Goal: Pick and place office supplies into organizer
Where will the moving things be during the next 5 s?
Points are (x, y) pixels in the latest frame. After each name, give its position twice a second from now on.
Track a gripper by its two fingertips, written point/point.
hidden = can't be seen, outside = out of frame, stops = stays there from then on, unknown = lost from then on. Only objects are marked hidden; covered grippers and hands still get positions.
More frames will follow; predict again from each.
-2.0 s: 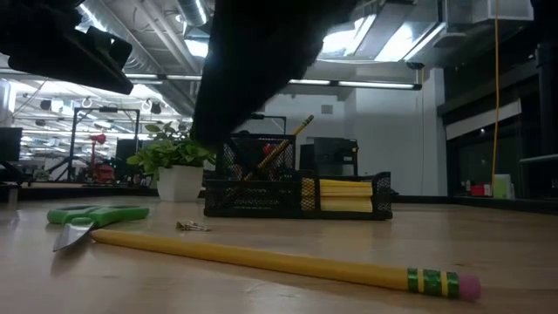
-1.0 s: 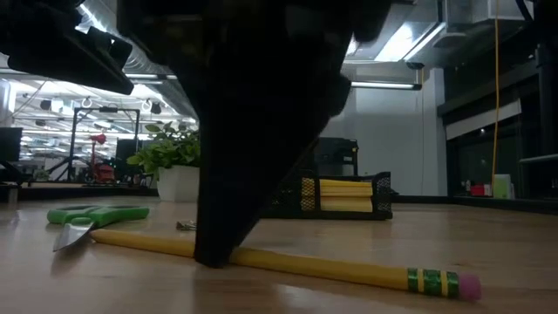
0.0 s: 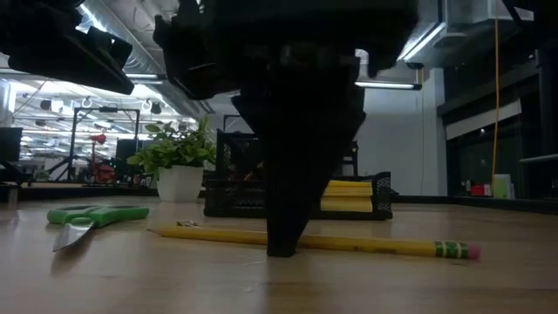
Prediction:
yellow pencil with pink eraser: (314, 242) (314, 242) (314, 241) (313, 240) (306, 239) (300, 238) (289, 229) (243, 195) (243, 217) stops
robot's right gripper: (282, 258)/(285, 246) (270, 258)/(278, 249) (270, 258)/(277, 250) (277, 256)/(280, 252) (275, 252)/(277, 250) (276, 252)/(276, 250) (275, 251)/(276, 250) (227, 174)/(228, 174) (233, 138)/(234, 140) (200, 127)/(204, 131) (221, 196)/(229, 195)

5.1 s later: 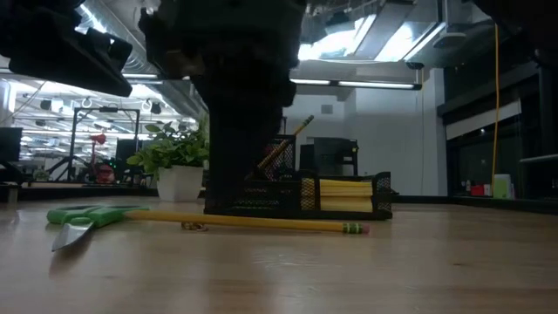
yellow pencil with pink eraser: (242, 222) (242, 222) (242, 222) (246, 222) (255, 211) (261, 183) (270, 124) (284, 98) (302, 104) (289, 81) (272, 60)
robot's left gripper: (129, 93)/(122, 93) (129, 94)/(122, 93) (129, 94)/(122, 93) (129, 94)/(122, 94) (128, 94)/(122, 94) (124, 91)/(117, 91) (101, 39)/(96, 38) (87, 34)/(83, 33) (66, 40)/(62, 38) (82, 38)/(78, 37) (83, 37)/(79, 36)
robot's right gripper: (218, 197)/(227, 196) (206, 198)/(215, 199) (218, 231)/(226, 227) (218, 244)/(226, 240) (227, 242)/(228, 242) (230, 202)/(230, 202) (255, 126)/(255, 126) (257, 93)/(258, 93) (276, 123)/(277, 122) (268, 60)/(269, 61) (264, 37)/(264, 38)

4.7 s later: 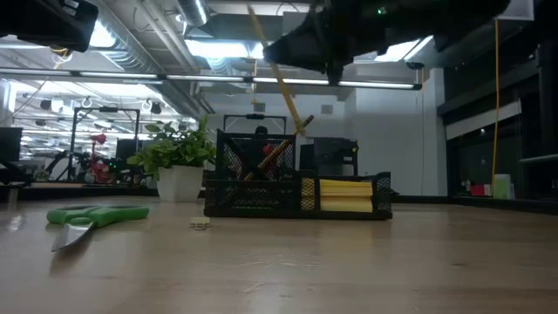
yellow pencil with pink eraser: (276, 71) (269, 52) (263, 100) (257, 131) (250, 137) (243, 143) stops
green-handled scissors: (92, 221) (92, 221) (92, 221) (92, 221) (92, 221) (92, 221) (92, 221) (92, 221) (92, 221) (92, 221) (79, 220)
robot's left gripper: (82, 38)/(78, 37) (88, 37)/(84, 36) (88, 37)/(84, 36) (88, 37)/(84, 36) (90, 38)/(81, 34) (92, 24)/(86, 22) (134, 55)/(133, 55) (172, 112)/(168, 111) (136, 158)/(125, 158) (105, 178)/(93, 180) (97, 204)/(83, 207)
robot's right gripper: (264, 56)/(265, 57) (262, 31)/(262, 32) (250, 73)/(251, 74) (247, 112)/(249, 114) (241, 86)/(249, 93) (246, 31)/(248, 32) (253, 17)/(253, 17) (276, 2)/(276, 2) (293, 37)/(293, 38) (300, 45)/(300, 46) (300, 46)/(300, 47)

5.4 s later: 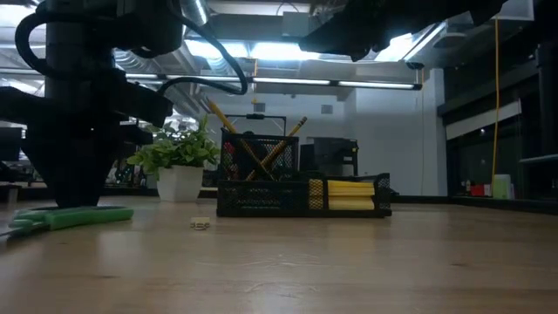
green-handled scissors: (61, 220) (54, 218) (85, 215) stops
robot's left gripper: (90, 211)/(76, 213) (90, 210)/(89, 211) (120, 200)/(120, 200) (133, 190)/(133, 190) (152, 179)/(145, 182) (93, 185)/(91, 188) (109, 196)/(112, 197) (101, 201)/(105, 202) (107, 188)/(112, 189) (82, 207)/(87, 209) (97, 199)/(101, 199)
robot's right gripper: (300, 46)/(300, 47) (300, 46)/(300, 47) (300, 47)/(300, 47) (300, 47)/(300, 47) (300, 47)/(300, 47) (300, 47)/(300, 48) (303, 54)/(303, 54) (305, 59)/(304, 59) stops

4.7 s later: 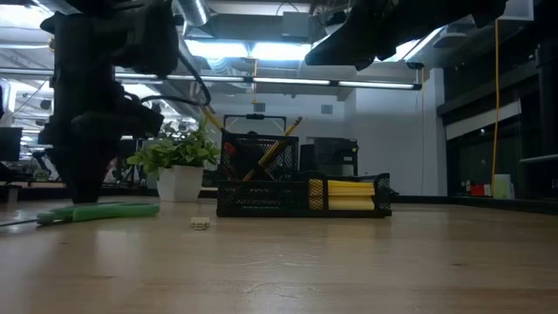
green-handled scissors: (85, 214) (85, 214) (85, 214) (89, 208) (94, 199) (116, 168) (161, 84) (186, 42) (227, 17) (261, 20) (252, 33)
robot's left gripper: (85, 207)/(89, 209) (105, 198)/(110, 198) (111, 201)/(115, 201) (107, 211)/(109, 213) (121, 208)/(121, 208) (171, 161)/(171, 161) (181, 51)/(182, 50) (193, 16)/(193, 16) outside outside outside

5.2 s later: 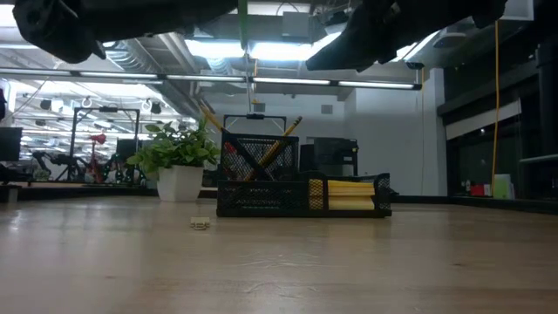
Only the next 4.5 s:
green-handled scissors: (244, 39) (263, 74) (277, 95) (282, 105) (286, 114) (288, 123) (288, 126) stops
robot's left gripper: outside (257, 36)/(258, 35) (279, 62)/(280, 62) (280, 82)/(281, 83) (287, 67)/(290, 67) (283, 92)/(286, 93) (263, 77)/(265, 77) (221, 45)/(217, 42) (183, 64)/(175, 57) (168, 115)/(152, 114)

